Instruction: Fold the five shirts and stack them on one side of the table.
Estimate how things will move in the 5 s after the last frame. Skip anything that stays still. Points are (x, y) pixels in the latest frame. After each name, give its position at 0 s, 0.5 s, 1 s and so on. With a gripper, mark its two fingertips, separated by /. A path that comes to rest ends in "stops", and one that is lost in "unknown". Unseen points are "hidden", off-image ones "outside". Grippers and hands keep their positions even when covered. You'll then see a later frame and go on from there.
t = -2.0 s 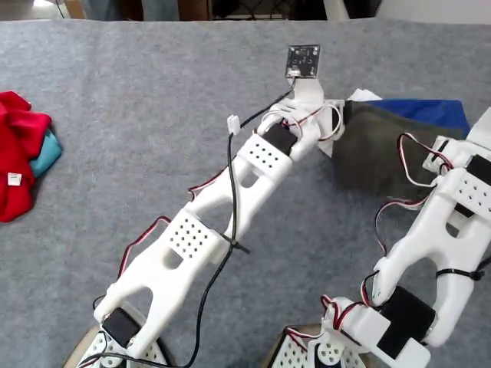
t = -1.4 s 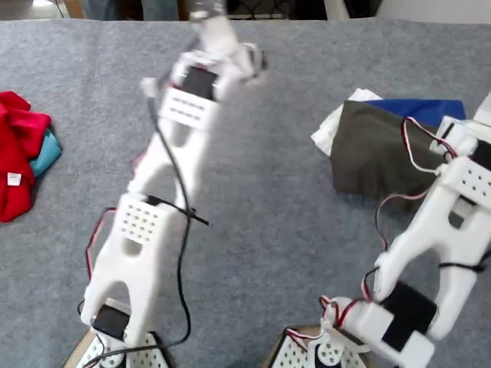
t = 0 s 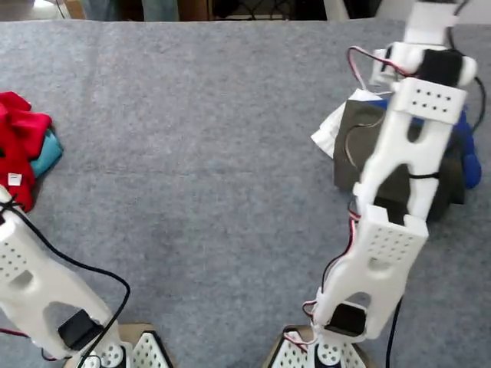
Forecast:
red shirt with dark print: (11, 153) (11, 151) (63, 145) (120, 157) (158, 181) (181, 195) (185, 195) (199, 200) (217, 212) stops
turquoise shirt: (32, 155) (32, 155) (23, 158) stops
left gripper: outside (11, 157)/(3, 155) (78, 144)/(71, 144) (127, 156)/(112, 154) (134, 184)/(107, 179) (110, 207)/(79, 207) (68, 217)/(43, 229) (76, 206)/(50, 217) (94, 173)/(65, 185) (101, 178)/(75, 192) (101, 178)/(75, 192)
right gripper: (385, 98)/(410, 103) (362, 100)/(387, 102) (355, 98)/(380, 101) (320, 107)/(345, 107) (266, 120)/(290, 117) (226, 141)/(244, 136) (224, 159)/(232, 156) (254, 169)/(263, 166) (292, 192)/(305, 189) (287, 150)/(308, 146) (273, 134)/(295, 132)

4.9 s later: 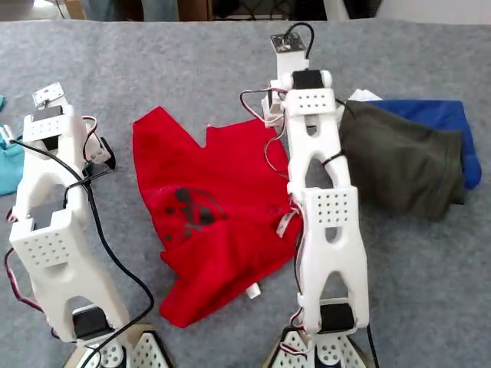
right gripper: (276, 136)/(298, 134) (260, 127)/(282, 124) (264, 130)/(285, 120) (263, 135)/(283, 126) (261, 140)/(281, 131) (261, 141)/(280, 133) (261, 141)/(280, 133) (261, 136)/(282, 127) (263, 138)/(278, 133) (272, 135)/(278, 132) (282, 126)/(289, 124)

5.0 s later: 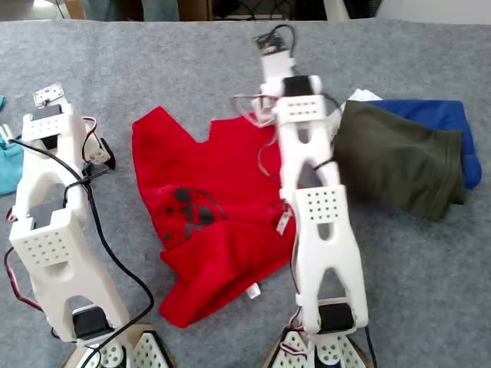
red shirt with dark print: (219, 209) (247, 192) (267, 183) (266, 185) (265, 188) stops
left gripper: (101, 178)/(75, 192) (131, 141)/(105, 157) (182, 120)/(158, 138) (218, 120)/(194, 137) (212, 140)/(189, 151) (199, 136)/(183, 150) (200, 137)/(186, 151) (203, 139)/(189, 151) (204, 141)/(191, 151) (200, 143)/(192, 150) (196, 139)/(191, 143)
right gripper: (277, 129)/(284, 127) (354, 95)/(361, 95) (398, 87)/(404, 85) (386, 89)/(392, 86) (385, 89)/(391, 86) (385, 89)/(391, 86) (382, 91)/(388, 88) (378, 92)/(384, 89) (375, 94)/(381, 90) stops

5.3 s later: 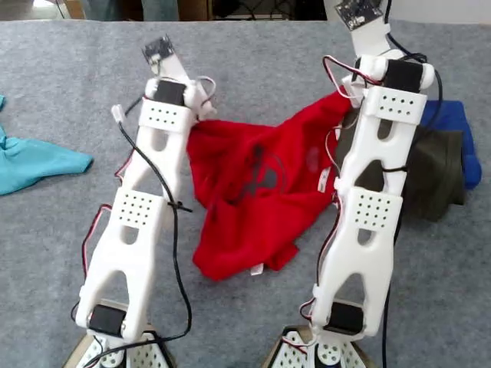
red shirt with dark print: (260, 185) (225, 99) (204, 139) (234, 190) (251, 185) (242, 192) (199, 161) (186, 134) (193, 153) (200, 171) (201, 177)
left gripper: (193, 127)/(188, 130) (78, 43)/(70, 46) outside (2, 224)/(0, 230) (4, 223)/(0, 228) (10, 209)/(2, 212) (29, 89)/(21, 90) (46, 55)/(38, 57) (68, 122)/(60, 124) (89, 189)/(82, 191) (93, 212)/(86, 213)
right gripper: (368, 90)/(374, 87) outside outside (440, 37)/(457, 41) (432, 13)/(449, 19) (395, 2)/(414, 5) outside outside outside (282, 147)/(289, 143) (290, 176)/(296, 171)

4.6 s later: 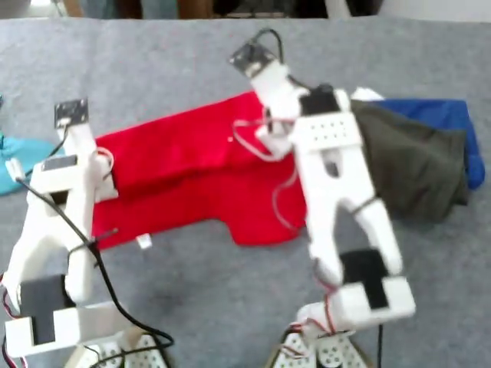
left gripper: (94, 202)/(87, 204) (93, 214)/(86, 215) (93, 226)/(86, 227) (95, 236)/(88, 238) (94, 236)/(87, 238) (96, 238)/(86, 240) (109, 235)/(87, 240) (90, 217)/(63, 228) (96, 209)/(73, 220) (97, 207)/(74, 219) (94, 194)/(72, 206)
right gripper: (282, 147)/(289, 143) (292, 183)/(298, 178) (300, 215)/(306, 209) (304, 224)/(310, 218) (304, 226)/(310, 220) (303, 229)/(311, 222) (298, 234)/(316, 222) (287, 217)/(308, 203) (248, 209)/(265, 196) (240, 232)/(252, 222) (261, 194)/(278, 184)

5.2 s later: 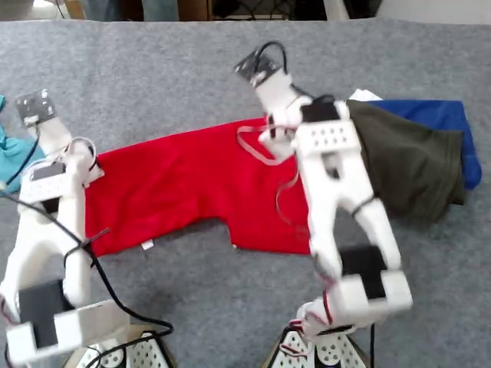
left gripper: (92, 186)/(71, 198) (94, 172)/(72, 183) (89, 163)/(65, 172) (85, 171)/(61, 180) (81, 204)/(59, 216) (79, 210)/(58, 224) stops
right gripper: (276, 161)/(296, 149) (285, 142)/(304, 130) (299, 123)/(319, 111) (297, 144)/(316, 129) (273, 225)/(284, 202) (264, 250)/(273, 226) (259, 261)/(266, 238) (260, 258)/(267, 235) stops

